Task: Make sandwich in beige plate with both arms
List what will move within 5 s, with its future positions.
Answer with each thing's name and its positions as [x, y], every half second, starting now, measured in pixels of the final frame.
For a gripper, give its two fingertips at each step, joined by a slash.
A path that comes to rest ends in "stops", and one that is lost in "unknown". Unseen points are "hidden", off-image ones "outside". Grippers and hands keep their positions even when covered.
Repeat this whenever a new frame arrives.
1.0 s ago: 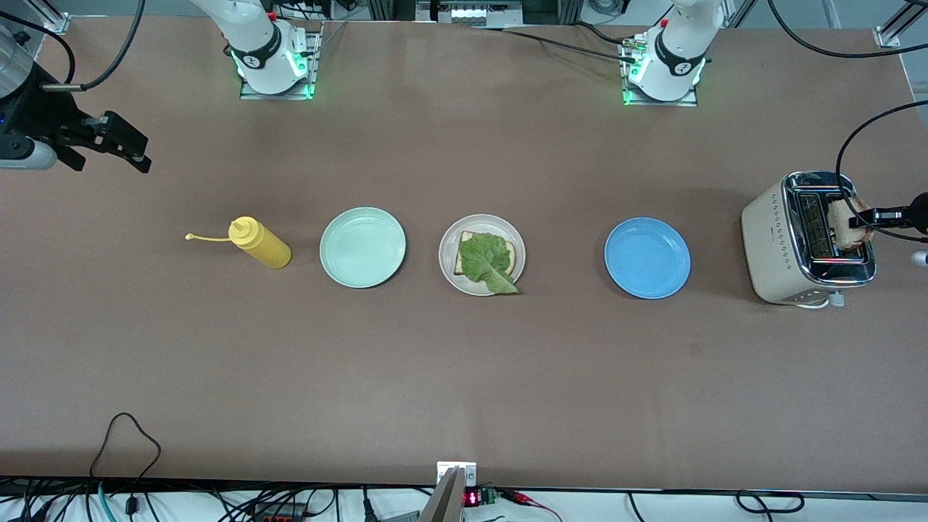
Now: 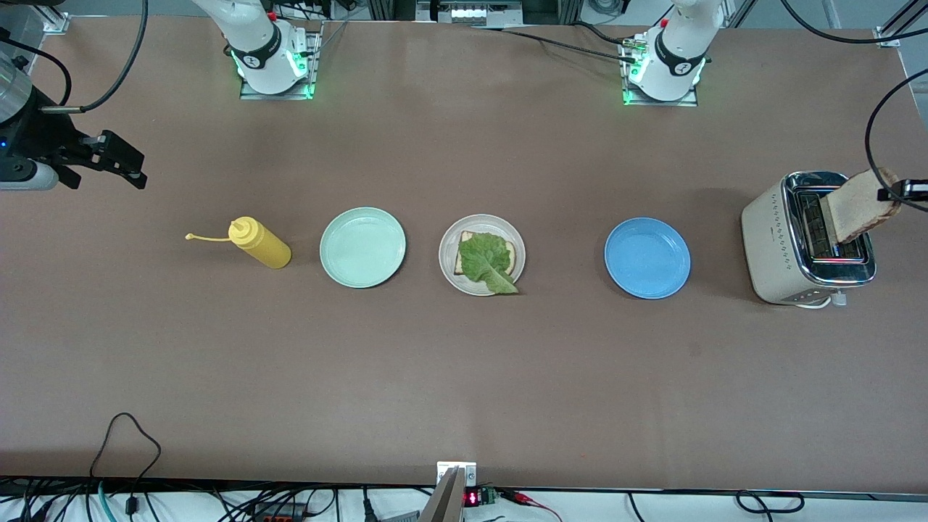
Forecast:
slice of toast: [860, 206] [809, 179] [685, 206] [564, 231] [506, 238] [488, 241] stops
robot's left gripper: [880, 194]/[884, 194] [833, 173]/[837, 174] [701, 198]/[704, 199] [588, 228]/[591, 228] [525, 235]/[527, 236] [508, 239]/[509, 240] [504, 244]/[506, 245] [505, 246]/[507, 247] [507, 246]/[515, 255] [527, 248]/[542, 266] [576, 234]/[601, 256]

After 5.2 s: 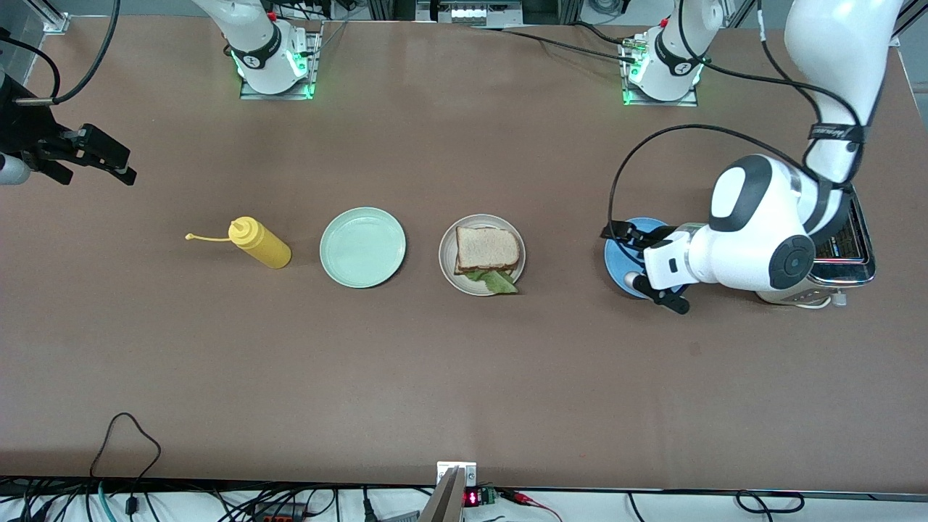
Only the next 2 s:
robot's left gripper: [604, 233]/[636, 252] [678, 226]/[725, 243] [748, 206]/[806, 215] [777, 175]/[836, 180] [765, 174]/[823, 179]

